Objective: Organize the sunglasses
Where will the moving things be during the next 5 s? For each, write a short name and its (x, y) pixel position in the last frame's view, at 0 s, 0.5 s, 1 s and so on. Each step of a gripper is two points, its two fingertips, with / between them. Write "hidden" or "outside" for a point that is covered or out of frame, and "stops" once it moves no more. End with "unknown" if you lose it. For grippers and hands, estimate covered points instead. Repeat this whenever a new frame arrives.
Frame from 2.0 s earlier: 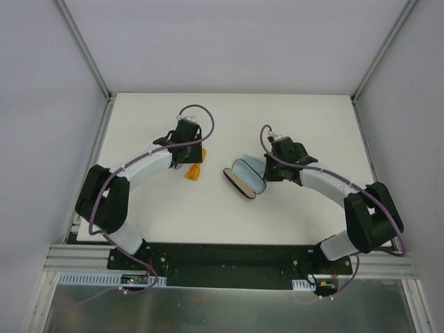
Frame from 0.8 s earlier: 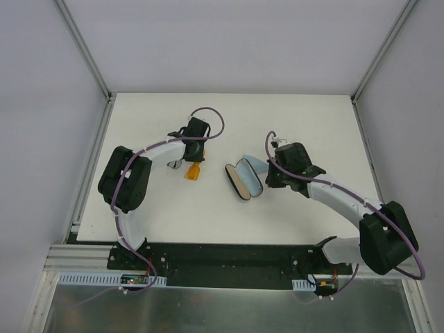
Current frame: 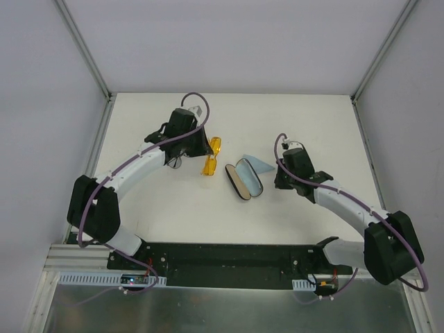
orange sunglasses: (212, 156) (225, 166) (234, 166) (236, 169) (242, 171) (244, 171) (247, 174) (251, 177) (257, 179) stops
robot's left gripper: (211, 152)/(213, 152) (225, 162)/(226, 162) (233, 162)/(234, 161) (233, 164)/(235, 163) (241, 168)/(243, 168) (241, 168)/(242, 167) (244, 171)/(246, 170) (249, 174)/(250, 173) (258, 173)/(260, 173) (255, 176)/(259, 175) (253, 171)/(261, 170)
robot's right gripper: (276, 181)/(276, 181) (268, 181)/(268, 181) (262, 187)/(262, 187) (260, 190)/(260, 190) (270, 187)/(270, 187) (276, 186)/(276, 186) (276, 187)/(276, 187) (276, 187)/(276, 187) (277, 187)/(277, 187) stops

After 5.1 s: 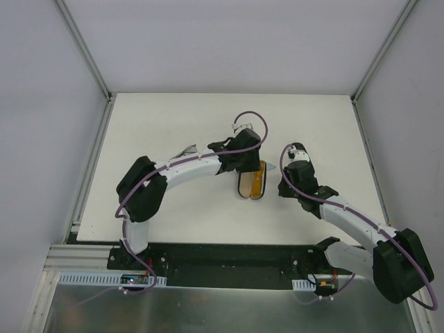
robot's left gripper: (253, 169)/(261, 168) (226, 164)/(231, 163) (219, 166)/(224, 166) (217, 167)/(223, 167) (223, 169)/(228, 168) (224, 182)/(234, 181) (232, 182)/(243, 177) (237, 181)/(245, 175) (241, 178)/(248, 173) (243, 176)/(249, 171) (247, 173)/(254, 169)
robot's right gripper: (279, 186)/(279, 186) (270, 186)/(272, 186) (263, 180)/(266, 180) (264, 182)/(266, 183) (261, 183)/(262, 183) stops

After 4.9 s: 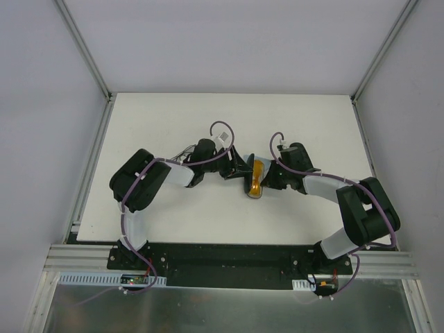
black glasses case: (255, 176) (256, 176) (257, 176) (255, 176) (255, 176) (246, 174) (213, 170) (196, 164) stops
robot's left gripper: (246, 174)/(252, 170) (249, 172)/(258, 170) (248, 173)/(259, 173) (248, 173)/(259, 175) (246, 173)/(257, 176) (241, 171)/(251, 174) (206, 165)/(214, 167) (197, 143)/(204, 145) (191, 144)/(210, 148) (184, 159)/(206, 162) (188, 166)/(207, 169)
robot's right gripper: (261, 184)/(261, 184) (262, 183)/(262, 183) (263, 183)/(263, 183) (262, 181)/(262, 181) (263, 180)/(265, 181) (269, 178)/(271, 179) (272, 177)/(274, 178) stops

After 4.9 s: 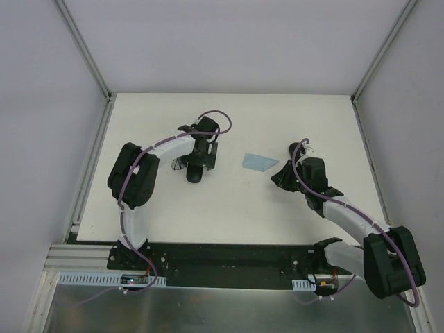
black glasses case: (196, 164) (203, 155) (208, 147) (211, 140) (214, 135) stops
black glasses case: (302, 160) (302, 160) (302, 160) (302, 160) (302, 160) (302, 160) (302, 160) (301, 160) (296, 159) (284, 157) (265, 155)
robot's left gripper: (188, 165)/(208, 168) (196, 158)/(209, 161) (208, 135)/(221, 137) (205, 136)/(226, 139) (202, 135)/(226, 140) (183, 175)/(206, 180) (191, 173)/(213, 180) (193, 173)/(214, 181) (195, 174)/(215, 182) (198, 174)/(217, 183) (207, 175)/(224, 185)
robot's right gripper: (272, 177)/(276, 178) (272, 177)/(276, 178) (276, 176)/(280, 177) (282, 173)/(295, 178) (288, 171)/(309, 178) (290, 162)/(312, 166) (293, 152)/(315, 153) (293, 161)/(313, 162) (296, 161)/(309, 162) (290, 158)/(303, 160) (264, 157)/(271, 159)

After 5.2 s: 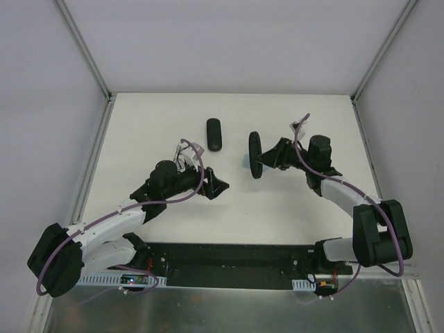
black glasses case: (255, 155) (242, 162) (235, 167) (230, 171) (228, 173) (229, 171) (229, 172) (230, 173) stops
robot's left gripper: (213, 173)/(228, 183) (216, 171)/(228, 183) (213, 166)/(223, 172) (219, 166)/(227, 168) (224, 165)/(231, 167) (227, 163)/(231, 167) (227, 164)/(231, 168) (227, 166)/(230, 170) stops
robot's right gripper: (256, 158)/(261, 158) (241, 167)/(243, 170) (236, 169)/(237, 170) (233, 173)/(233, 174) (231, 175)/(231, 176) (232, 174)/(231, 174) (232, 174)/(232, 174) (233, 175)/(232, 174) (233, 176)/(232, 174) (232, 174)/(232, 173) (232, 176)/(232, 169)

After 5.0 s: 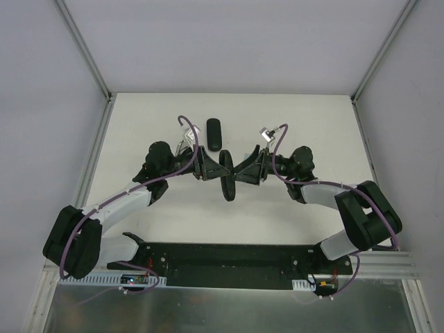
robot's left gripper: (225, 168)/(229, 170) (226, 164)/(229, 168) (226, 166)/(228, 169) (226, 167)/(228, 170) (224, 166)/(229, 169) (220, 167)/(230, 169) (215, 170)/(227, 171) (214, 171)/(224, 173) (216, 173)/(223, 178) (216, 173)/(224, 180) (203, 172)/(217, 173)
robot's right gripper: (232, 176)/(232, 170) (229, 183)/(227, 179) (230, 184)/(227, 179) (230, 183)/(228, 179) (230, 183)/(231, 178) (232, 180)/(240, 175) (232, 182)/(246, 174) (237, 175)/(246, 169) (233, 180)/(232, 173) (234, 180)/(234, 180) (232, 169)/(232, 169)

